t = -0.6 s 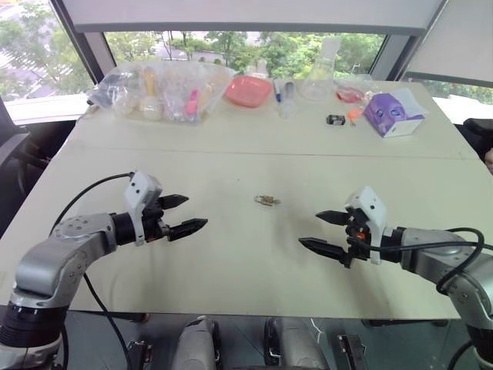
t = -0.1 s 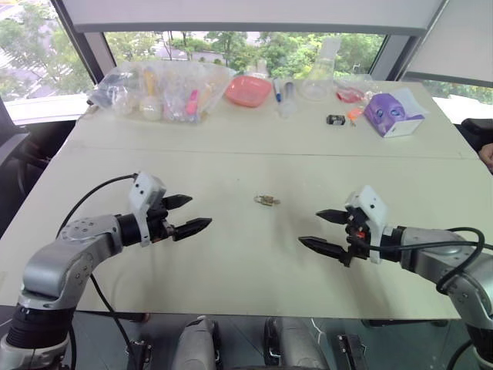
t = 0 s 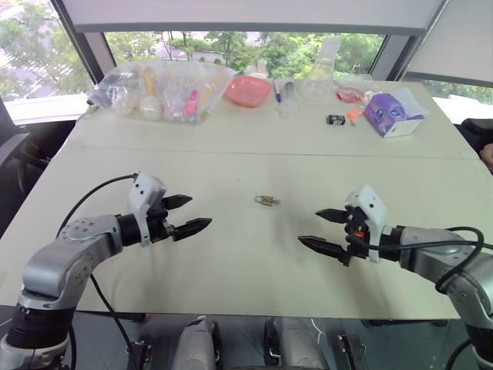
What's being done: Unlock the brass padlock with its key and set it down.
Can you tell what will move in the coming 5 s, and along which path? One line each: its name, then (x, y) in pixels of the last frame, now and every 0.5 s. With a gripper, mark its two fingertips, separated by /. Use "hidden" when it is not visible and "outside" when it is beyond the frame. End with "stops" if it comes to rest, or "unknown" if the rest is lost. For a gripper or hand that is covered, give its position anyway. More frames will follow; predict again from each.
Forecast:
brass padlock: (265, 200) (267, 201) (269, 201) (271, 201) (272, 203) (269, 199) (256, 183) (259, 186) (259, 187) (261, 176) (263, 168)
small key: (276, 202) (278, 202) (280, 203) (282, 203) (282, 205) (279, 201) (268, 184) (273, 186) (272, 187) (274, 177) (276, 169)
left gripper: (193, 198)/(213, 220) (212, 190)/(222, 215) (230, 181)/(232, 210) (259, 178)/(253, 206) (269, 191)/(267, 208) (275, 197)/(274, 206) (264, 179)/(261, 190) (267, 180)/(266, 193) (267, 181)/(266, 194) (269, 170)/(267, 183) (271, 160)/(269, 174)
right gripper: (315, 213)/(297, 237) (316, 212)/(297, 236) (317, 212)/(297, 235) (317, 211)/(295, 233) (321, 213)/(297, 232) (318, 209)/(293, 224) (292, 191)/(273, 198) (277, 187)/(267, 192) (272, 185)/(270, 187) (273, 175)/(271, 177) (274, 166)/(272, 168)

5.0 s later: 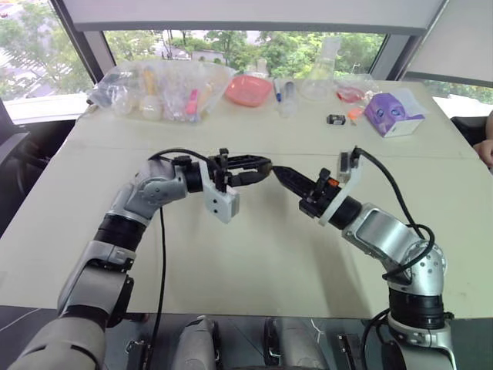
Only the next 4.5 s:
brass padlock: (263, 168) (258, 163) (256, 160) (261, 165) (262, 166) (265, 165) (265, 163) (261, 165) (264, 177) (270, 190)
small key: (276, 169) (272, 164) (270, 161) (276, 167) (277, 169) (280, 169) (279, 167) (275, 169) (276, 182) (280, 195)
left gripper: (271, 160)/(269, 174) (267, 156)/(265, 169) (266, 153)/(263, 167) (273, 158)/(267, 175) (273, 156)/(269, 182) (249, 135)/(259, 174) (238, 131)/(255, 164) (243, 128)/(259, 161) (233, 139)/(251, 170) (218, 173)/(233, 201)
right gripper: (274, 166)/(272, 168) (280, 170)/(273, 171) (282, 173)/(271, 173) (270, 165)/(256, 169) (263, 166)/(259, 170) (265, 165)/(261, 168) (264, 164)/(260, 167) (260, 167)/(255, 170) (265, 179)/(260, 182) (272, 190)/(268, 193)

